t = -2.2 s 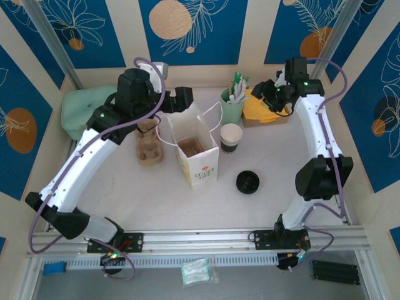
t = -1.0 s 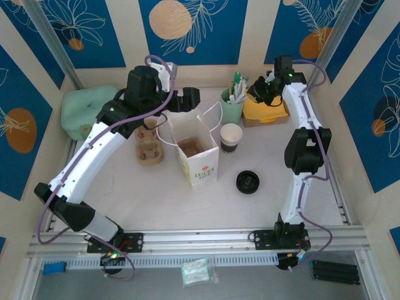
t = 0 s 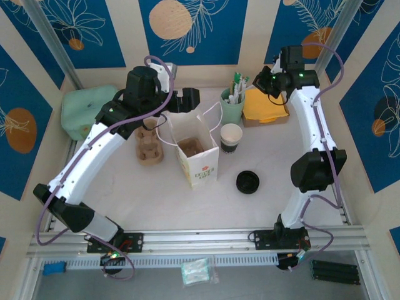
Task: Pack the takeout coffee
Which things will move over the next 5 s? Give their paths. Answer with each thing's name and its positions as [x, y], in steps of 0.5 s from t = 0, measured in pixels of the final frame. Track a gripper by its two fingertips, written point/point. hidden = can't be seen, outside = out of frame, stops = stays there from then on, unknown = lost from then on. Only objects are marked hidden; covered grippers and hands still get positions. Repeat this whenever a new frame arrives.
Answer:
white wrapped straw: [242, 92] [241, 87] [240, 82] [225, 86] [199, 108] [189, 120] [186, 125] hidden hidden [191, 152] [191, 152]
robot's left gripper: [174, 92]/[197, 94] [173, 93]/[196, 94] [170, 96]/[193, 98] [157, 106]/[181, 107] [145, 112]/[169, 109] [146, 112]/[170, 109] [151, 114]/[174, 111] [152, 114]/[175, 111] [156, 110]/[179, 107] [173, 98]/[197, 98] [205, 91]/[229, 96]
robot's right gripper: [256, 84]/[256, 84] [268, 78]/[268, 78] [272, 72]/[272, 72] [248, 84]/[248, 84] [217, 108]/[218, 108] [202, 119]/[202, 119] [191, 124]/[191, 124] [184, 134]/[195, 129] [201, 112]/[219, 109] [241, 99]/[256, 109] [266, 108]/[275, 122]

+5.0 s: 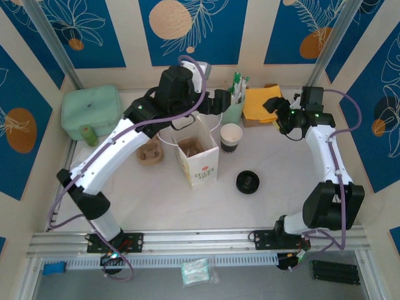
yellow napkin: [264, 104] [264, 104] [264, 104] [264, 104] [264, 104] [264, 104] [264, 103] [264, 102] [270, 98] [275, 95] [280, 92]
robot's left gripper: [204, 91]/[228, 96] [233, 99]/[256, 108] [237, 103]/[260, 113] [237, 103]/[260, 113] [237, 103]/[260, 113] [237, 104]/[261, 114] [238, 105]/[261, 115] [238, 105]/[261, 115] [238, 105]/[261, 115] [236, 101]/[260, 111] [217, 88]/[243, 97]
robot's right gripper: [265, 108]/[274, 122] [273, 121]/[277, 132] [271, 121]/[274, 130] [266, 120]/[268, 126] [266, 116]/[267, 121] [265, 118]/[266, 122] [265, 120]/[266, 121] [266, 116]/[266, 116] [276, 96]/[276, 96] [285, 81]/[285, 82] [289, 74]/[289, 74]

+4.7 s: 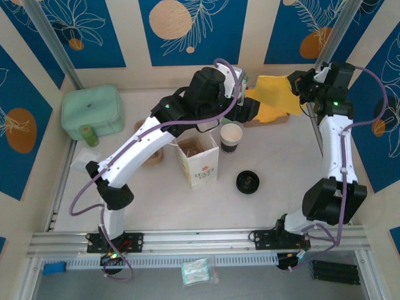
yellow napkin: [277, 94] [273, 90] [247, 85] [220, 86] [196, 91] [191, 98] [186, 106] [183, 111] [187, 111] [192, 111] [185, 120]
robot's left gripper: [232, 94]/[257, 105] [199, 86]/[226, 94] [158, 90]/[185, 92] [134, 95]/[161, 93] [119, 96]/[145, 90] [134, 98]/[158, 95] [141, 103]/[162, 101] [149, 106]/[169, 105] [172, 114]/[191, 116] [170, 117]/[190, 119] [158, 119]/[179, 119]
robot's right gripper: [289, 77]/[289, 77] [280, 73]/[280, 73] [255, 62]/[255, 62] [217, 66]/[217, 66] [199, 75]/[199, 75] [184, 75]/[184, 75] [179, 81]/[179, 81] [180, 90]/[180, 90] [186, 89]/[186, 89] [186, 99]/[186, 99] [183, 113]/[183, 113]

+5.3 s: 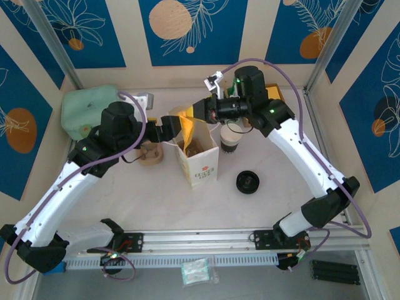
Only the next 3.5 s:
yellow napkin: [186, 128] [189, 131] [188, 138] [187, 144] stops
robot's left gripper: [157, 120]/[179, 120] [155, 119]/[177, 119] [151, 118]/[175, 117] [128, 106]/[153, 102] [102, 111]/[129, 106] [105, 132]/[130, 130] [110, 148]/[133, 148] [114, 142]/[136, 142]
robot's right gripper: [188, 114]/[188, 114] [191, 115]/[192, 115] [189, 112]/[197, 117] [202, 100]/[214, 106] [247, 107]/[266, 114] [268, 127]/[289, 136] [266, 140]/[287, 145] [256, 142]/[277, 144]

